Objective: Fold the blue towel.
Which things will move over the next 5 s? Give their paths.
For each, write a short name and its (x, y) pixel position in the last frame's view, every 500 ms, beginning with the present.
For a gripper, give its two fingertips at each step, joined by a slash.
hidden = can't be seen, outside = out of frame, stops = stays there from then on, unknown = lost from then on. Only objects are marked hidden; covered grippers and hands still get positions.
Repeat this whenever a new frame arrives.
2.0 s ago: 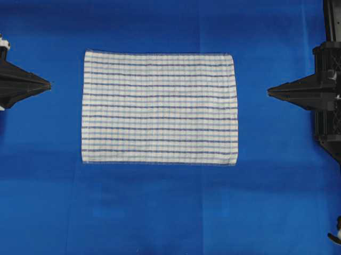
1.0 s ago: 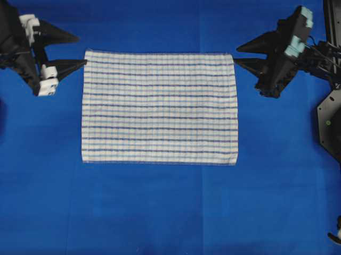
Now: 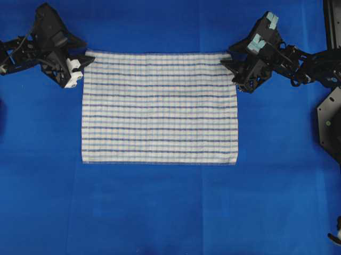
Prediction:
blue-striped white towel: (160, 108) (160, 107) (161, 105) (161, 108) (161, 125) (160, 133) stops
robot's left gripper: (85, 46)/(94, 60) (92, 53)/(93, 56) (92, 48)/(93, 51) (93, 63)/(94, 66) (84, 99)/(85, 102) (82, 121)/(82, 124) (84, 127)/(84, 131) (88, 121)/(82, 156) (97, 92)/(97, 125) (99, 87)/(101, 117) (101, 96)/(103, 110)
robot's right gripper: (223, 64)/(235, 50) (226, 59)/(229, 55) (232, 53)/(234, 50) (230, 67)/(233, 63) (239, 96)/(241, 92) (240, 119)/(241, 115) (238, 133)/(240, 119) (236, 146)/(239, 117) (229, 129)/(234, 100) (223, 117)/(231, 90) (222, 114)/(228, 98)

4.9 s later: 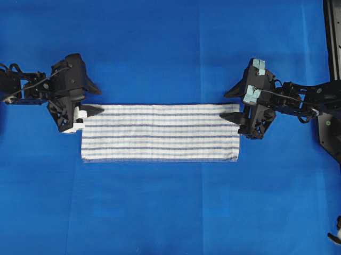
blue-striped white towel: (160, 133) (160, 133) (160, 131) (164, 119) (168, 106) (178, 95) (206, 89) (200, 92) (185, 98) (173, 94) (166, 90)
robot's left gripper: (100, 93)/(102, 112) (103, 105)/(103, 108) (101, 102)/(102, 105) (101, 106)/(102, 109) (131, 129)/(131, 132) (180, 144)/(180, 147) (211, 151)/(211, 154) (207, 153)/(207, 156) (179, 150)/(179, 153) (169, 150)/(171, 160) (165, 151)/(168, 171)
robot's right gripper: (221, 117)/(229, 95) (225, 108)/(225, 106) (225, 105)/(226, 103) (229, 104)/(230, 103) (209, 65)/(210, 64) (204, 34)/(205, 32) (212, 15)/(213, 13) (199, 15)/(200, 13) (174, 16)/(176, 14) (165, 18)/(166, 16) (154, 35)/(166, 5)

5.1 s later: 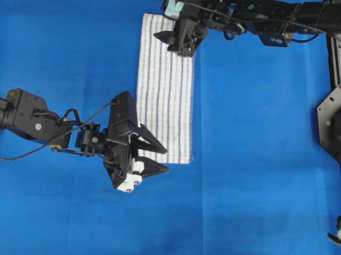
blue-striped white towel: (165, 89) (165, 89) (165, 89) (165, 89) (165, 89) (165, 89) (165, 89) (165, 89) (165, 89) (165, 99) (165, 112)
robot's left gripper: (166, 151)/(168, 171) (157, 95)/(159, 117) (150, 61)/(154, 84) (144, 52)/(149, 74) (143, 8)/(152, 28) (147, 13)/(155, 30) (152, 25)/(153, 28) (153, 27)/(154, 30) (152, 25)/(153, 28) (147, 43)/(149, 46) (151, 94)/(152, 98)
robot's right gripper: (153, 35)/(165, 6) (172, 33)/(185, 4) (197, 65)/(207, 33) (195, 63)/(206, 31) (189, 33)/(204, 8) (185, 35)/(201, 13) (189, 31)/(194, 23) (189, 32)/(191, 28) (190, 29)/(193, 25) (190, 50)/(192, 45) (190, 89)/(192, 84)

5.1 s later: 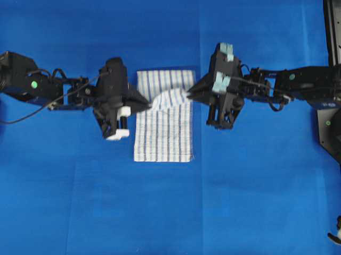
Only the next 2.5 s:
blue-striped white towel: (165, 115) (164, 123) (164, 124) (164, 125) stops
robot's left gripper: (150, 106)/(150, 109) (149, 132)/(148, 136) (146, 137)/(146, 141) (145, 142)/(145, 146) (145, 137)/(143, 154) (142, 126)/(137, 161)
robot's right gripper: (189, 99)/(190, 94) (189, 125)/(190, 119) (189, 132)/(190, 127) (187, 140)/(188, 134) (186, 156)/(189, 124) (189, 155)/(190, 121)

